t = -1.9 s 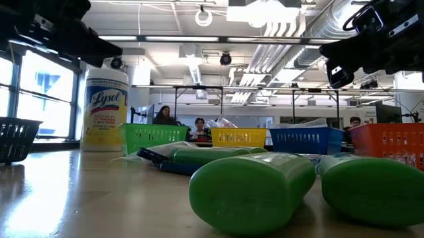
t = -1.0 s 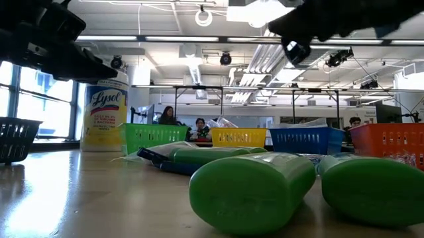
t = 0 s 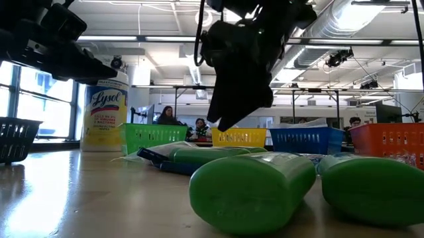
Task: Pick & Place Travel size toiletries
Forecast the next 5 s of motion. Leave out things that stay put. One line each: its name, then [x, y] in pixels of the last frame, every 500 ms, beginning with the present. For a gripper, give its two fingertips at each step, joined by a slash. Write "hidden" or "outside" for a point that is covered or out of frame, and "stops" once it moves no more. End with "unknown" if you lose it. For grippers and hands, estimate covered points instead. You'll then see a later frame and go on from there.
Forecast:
small green bottle: [237, 153] [234, 150] [235, 150] [238, 153] [238, 152] [228, 107] [231, 38] [272, 28] [283, 18] [224, 41] [169, 82]
robot's left gripper: [117, 73]/[117, 73] [117, 73]/[117, 73] [117, 73]/[117, 73] [117, 73]/[117, 73] [117, 74]/[117, 74] [117, 74]/[117, 74] [116, 76]/[116, 76] [116, 76]/[116, 76] [118, 67]/[118, 67] [104, 27]/[104, 27] outside
robot's right gripper: [212, 121]/[221, 130] [210, 142]/[220, 149] [206, 133]/[216, 138] [225, 146]/[232, 149] [230, 170]/[236, 168] [217, 127]/[220, 129] [231, 5]/[230, 17] [289, 13]/[284, 26] [282, 12]/[277, 27] [212, 35]/[216, 46] [154, 76]/[162, 86]

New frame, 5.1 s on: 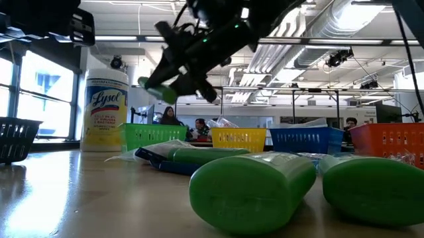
small green bottle: [158, 91] [152, 122] [148, 118] [151, 139] [151, 139] [151, 139] [151, 139] [151, 139] [151, 139] [151, 139] hidden
robot's left gripper: outside [83, 1]/[83, 1] [83, 4]/[83, 4] [82, 8]/[82, 8] [80, 26]/[80, 26] [78, 40]/[78, 40] [78, 40]/[78, 40] [83, 43]/[83, 43] [118, 47]/[118, 47] [166, 116]/[158, 117] [186, 155]/[174, 160]
robot's right gripper: [148, 87]/[157, 96] [142, 120]/[153, 127] [138, 116]/[149, 124] [134, 110]/[148, 122] [140, 1]/[143, 10] outside outside [304, 24]/[304, 24] [308, 33]/[308, 33] stops

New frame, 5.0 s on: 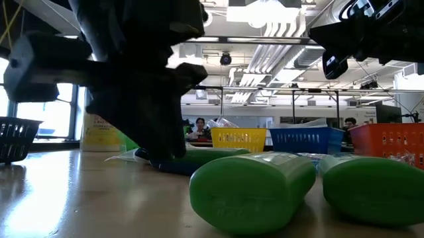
blue razor: [172, 163] [174, 164] [166, 164] [153, 164] [135, 151] [92, 88] [65, 24] hidden hidden hidden hidden
robot's left gripper: [186, 155]/[174, 160] [193, 162]/[184, 167] [182, 174]/[172, 179] [144, 196]/[132, 200] [134, 203]/[130, 205] [106, 91]/[102, 91] [38, 26]/[34, 26] outside outside outside outside

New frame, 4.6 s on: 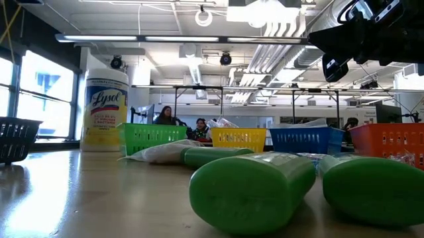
robot's left gripper: outside outside outside [0, 105]/outside outside [115, 26]/[115, 26] [122, 69]/[122, 69] [117, 63]/[117, 63] [105, 41]/[105, 41] [96, 53]/[96, 53] [101, 36]/[101, 36]
robot's right gripper: [307, 37]/[307, 37] [306, 38]/[306, 38] [305, 40]/[305, 40] [305, 42]/[305, 42] [306, 41]/[306, 41] [306, 41]/[306, 41] [303, 46]/[303, 46] [304, 49]/[304, 49] [306, 48]/[306, 48] [306, 42]/[306, 42] [305, 39]/[305, 39]

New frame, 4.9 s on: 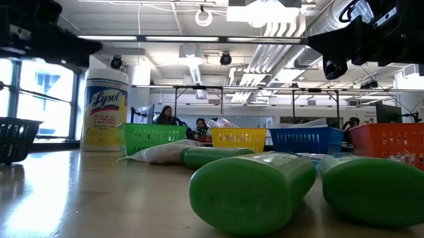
robot's left gripper: [101, 47]/[101, 47] [101, 45]/[101, 45] [100, 46]/[100, 46] [101, 43]/[101, 43] [101, 44]/[101, 43] [86, 14]/[86, 14] outside outside outside outside outside
robot's right gripper: [306, 40]/[306, 40] [305, 41]/[305, 41] [304, 46]/[304, 46] [289, 54]/[289, 54] [283, 49]/[283, 49] [284, 57]/[284, 57] [287, 62]/[287, 62] [288, 62]/[288, 62] [285, 47]/[285, 47] stops

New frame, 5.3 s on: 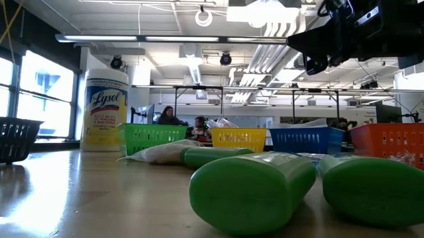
plastic-wrapped black container: hidden [70, 0] [124, 0] [216, 1] [254, 2] [256, 4] [255, 8] [257, 16] [281, 33] [305, 20] [331, 26]
robot's left gripper: outside outside outside outside outside outside outside outside [110, 12]/[109, 12] [117, 45]/[117, 45] [113, 43]/[113, 43]
robot's right gripper: [286, 41]/[286, 41] [294, 30]/[294, 30] [315, 6]/[298, 12] outside outside outside outside [278, 2]/[278, 2] [289, 29]/[288, 29] [325, 11]/[325, 11] [342, 15]/[341, 15]

